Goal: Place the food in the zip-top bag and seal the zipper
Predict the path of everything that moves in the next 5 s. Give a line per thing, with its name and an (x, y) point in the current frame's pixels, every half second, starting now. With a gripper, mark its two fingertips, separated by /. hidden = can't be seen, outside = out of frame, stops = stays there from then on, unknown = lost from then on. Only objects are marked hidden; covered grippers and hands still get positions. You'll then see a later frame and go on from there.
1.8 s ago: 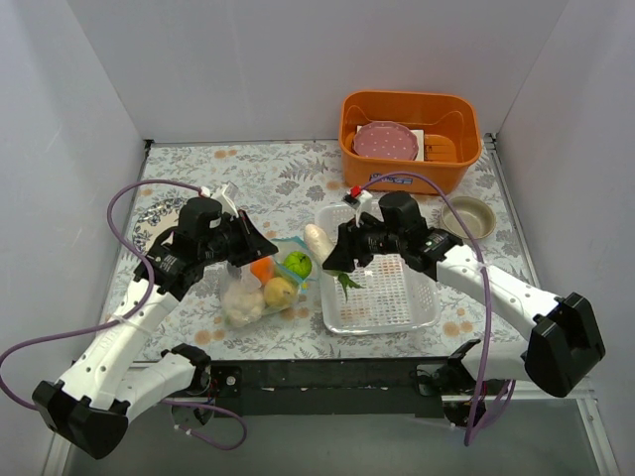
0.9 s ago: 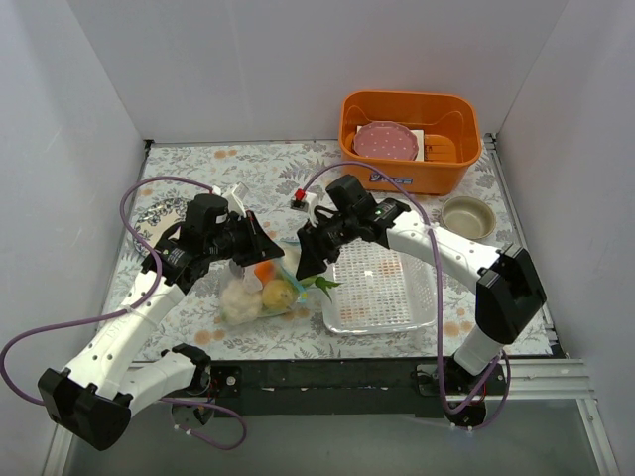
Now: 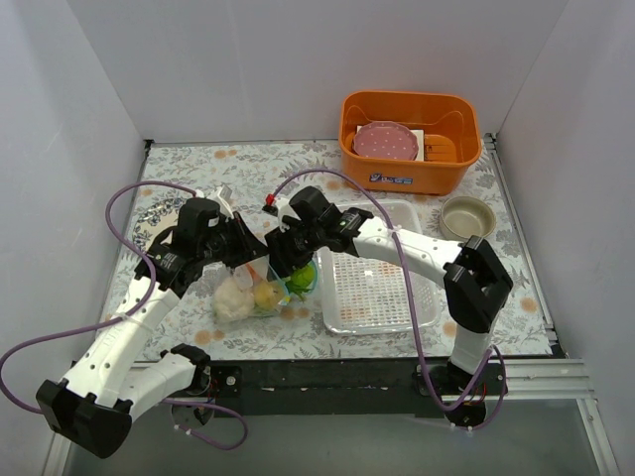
clear zip-top bag with blue zipper: (262, 285) (259, 284) (271, 287) (274, 289) (271, 282) (270, 279) (270, 278) (277, 261) (245, 257) (264, 262) (278, 262)
white radish with green leaves: (265, 269) (263, 265) (272, 260) (275, 259) (274, 261) (274, 262) (274, 261) (265, 257) (236, 256) (256, 256) (270, 252)
round green vegetable: (302, 276) (298, 273) (306, 260) (308, 251) (306, 255) (304, 257) (304, 258) (286, 243) (253, 236) (279, 242) (298, 243)
orange toy food: (252, 274) (249, 270) (260, 276) (262, 280) (258, 277) (256, 276) (257, 276) (265, 249) (238, 247) (255, 257) (266, 262)
yellow potato: (267, 295) (265, 293) (282, 290) (287, 290) (281, 290) (279, 290) (279, 290) (289, 276) (249, 278) (269, 282) (284, 283)
white cauliflower: (233, 300) (229, 299) (255, 309) (264, 315) (256, 312) (252, 310) (252, 310) (277, 299) (229, 295) (245, 296) (259, 296)
robot's left gripper: (269, 251)/(270, 250) (261, 248)/(262, 247) (265, 245)/(266, 244) (261, 246)/(263, 246) (258, 245)/(260, 244) (259, 245)/(260, 244) (261, 246)/(262, 245) (253, 243)/(255, 242) (226, 233)/(228, 232) (266, 241)/(268, 240) (281, 233)/(283, 232)
robot's right gripper: (268, 276)/(279, 267) (263, 274)/(276, 265) (258, 261)/(275, 248) (263, 255)/(283, 241) (302, 246)/(321, 239) (321, 257)/(332, 254) (320, 262)/(321, 262) (301, 240)/(301, 240) (283, 239)/(283, 239) (285, 244)/(285, 244) (311, 255)/(311, 255)

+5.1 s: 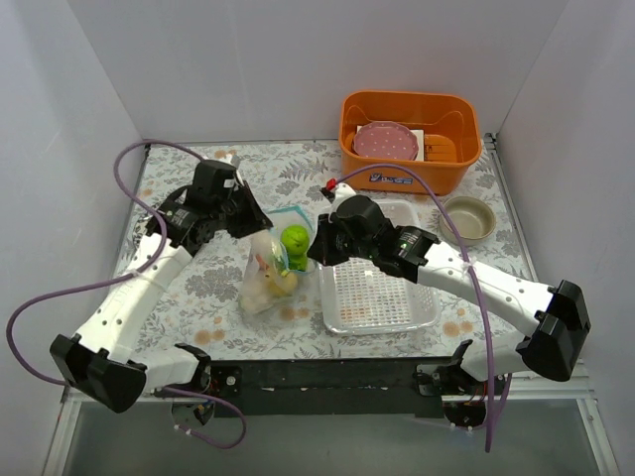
clear zip-top bag with blue zipper: (276, 260) (267, 264) (273, 269) (287, 275) stops
white radish with green leaves: (267, 249) (258, 253) (268, 261) (289, 267) (296, 266) stops
round green vegetable: (295, 239) (283, 261) (293, 269) (312, 276) (319, 285) stops
orange toy food: (263, 260) (269, 252) (268, 252) (270, 255) (279, 258) stops
yellow potato: (282, 282) (272, 285) (278, 288) (291, 294) (295, 298) stops
robot's left gripper: (268, 223)/(269, 222) (232, 217)/(234, 216) (280, 235)/(282, 234) (308, 247)/(310, 247) (319, 263)/(322, 262) (314, 259)/(331, 254) (277, 237)/(305, 228) (267, 253)/(294, 244) (270, 267)/(292, 259) (272, 278)/(291, 270) (273, 280)/(292, 272)
robot's right gripper: (308, 253)/(308, 253) (277, 237)/(277, 237) (303, 256)/(303, 256) (322, 262)/(322, 262) (332, 267)/(333, 267) (336, 268)/(358, 269) (321, 271)/(347, 269) (324, 259)/(348, 263) (317, 267)/(339, 270) (321, 265)/(329, 266) (318, 269)/(335, 273)

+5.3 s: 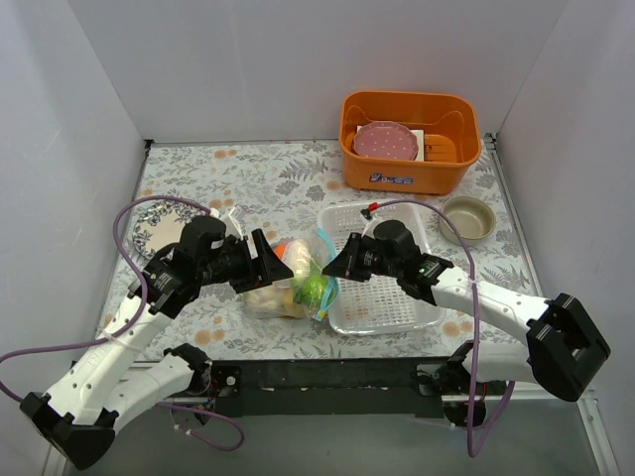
clear zip-top bag with blue zipper: (290, 277) (272, 247) (249, 241) (266, 253) (286, 257) stops
white radish with green leaves: (297, 265) (268, 234) (243, 226) (264, 240) (286, 248) stops
round green vegetable: (316, 290) (282, 258) (256, 248) (281, 264) (304, 273) (307, 273) stops
orange toy food: (282, 255) hidden hidden hidden (268, 238) stops
yellow potato: (295, 299) (278, 269) (256, 263) (270, 277) (288, 283) (289, 283) hidden hidden hidden hidden hidden
white cauliflower: (264, 294) (258, 271) (238, 269) (247, 270) (261, 265) stops
robot's left gripper: (272, 280)/(292, 273) (248, 272)/(274, 259) (182, 249)/(208, 228) (250, 278)/(278, 262) (275, 298)/(289, 282) (285, 307)/(299, 292) (299, 300)/(311, 288) (301, 294)/(307, 288) (304, 290)/(305, 289) stops
robot's right gripper: (324, 269)/(324, 269) (294, 238)/(294, 238) (252, 218)/(252, 218) (301, 245)/(301, 245) (312, 250)/(312, 250) (313, 249)/(313, 249) (313, 249)/(313, 249) (314, 251)/(314, 251) (314, 253)/(314, 253) (322, 246)/(336, 248) (317, 293)/(327, 294)

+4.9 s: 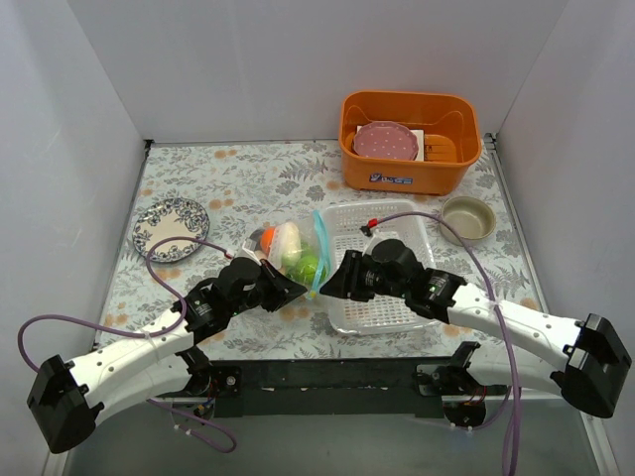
robot's right gripper: (321, 288)/(331, 290) (307, 294)/(314, 295) (309, 293)/(309, 293) (314, 289)/(314, 289) (313, 287)/(313, 287) (316, 287)/(316, 287) (314, 288)/(314, 288) (312, 294)/(312, 294) stops

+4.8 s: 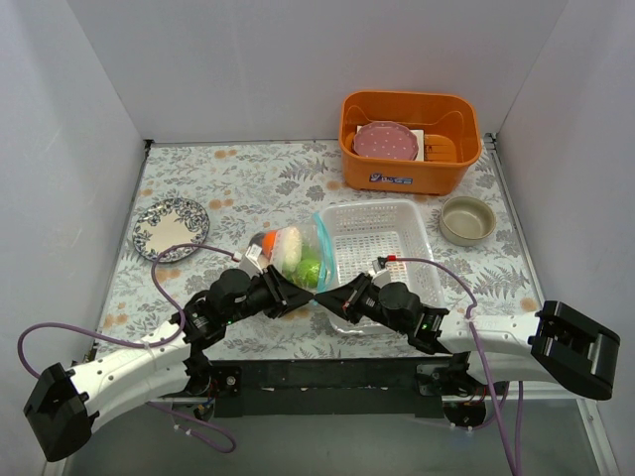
round green vegetable: (311, 273) (311, 271) (311, 271) (310, 271) (312, 268) (313, 267) (312, 253) (310, 249) (309, 259) stops
white cauliflower: (264, 269) (264, 269) (264, 269) hidden hidden hidden (277, 272) hidden hidden hidden hidden
robot's left gripper: (309, 298)/(313, 295) (311, 298)/(314, 295) (311, 299)/(312, 298) (313, 298)/(314, 298) (312, 295)/(313, 294) (313, 296)/(314, 296) (311, 301)/(312, 301) (306, 313)/(313, 309) (308, 301)/(319, 292) (310, 298)/(317, 290) (307, 303)/(314, 294)
robot's right gripper: (316, 297)/(316, 297) (317, 294)/(317, 294) (313, 294)/(313, 294) (314, 293)/(314, 293) (315, 285)/(315, 285) (318, 280)/(318, 280) (324, 274)/(324, 274) (333, 259)/(333, 259) (321, 285)/(321, 285) stops

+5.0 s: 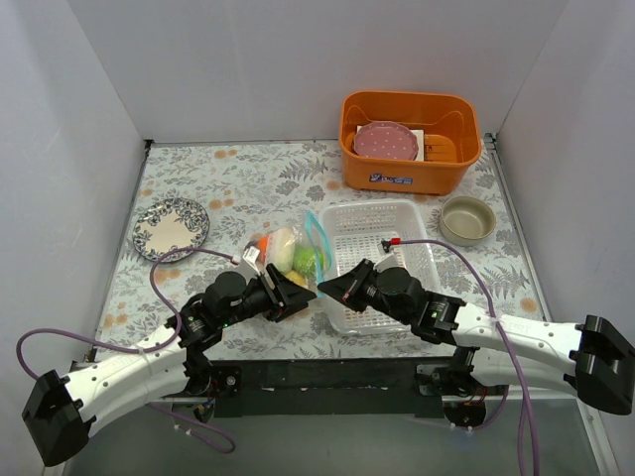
round green vegetable: (309, 261) (309, 261) (309, 260) (308, 260) (308, 261) (308, 266) (308, 268) (308, 268) (304, 266) (297, 264) (295, 264)
robot's left gripper: (307, 302)/(315, 293) (313, 291)/(316, 288) (313, 291)/(314, 290) (312, 292)/(313, 291) (313, 295)/(314, 294) (312, 301)/(312, 300) (307, 305)/(308, 304) (304, 307)/(304, 306) (297, 306)/(298, 305) (291, 306)/(292, 306) (290, 308)/(290, 307)
robot's right gripper: (320, 286)/(320, 286) (320, 285)/(320, 285) (318, 286)/(320, 289) (318, 290)/(318, 290) (320, 289)/(320, 289) (322, 282)/(322, 282) (325, 272)/(325, 272) (328, 261)/(328, 261) (323, 250)/(323, 250) (317, 236)/(317, 236) (316, 221)/(316, 221)

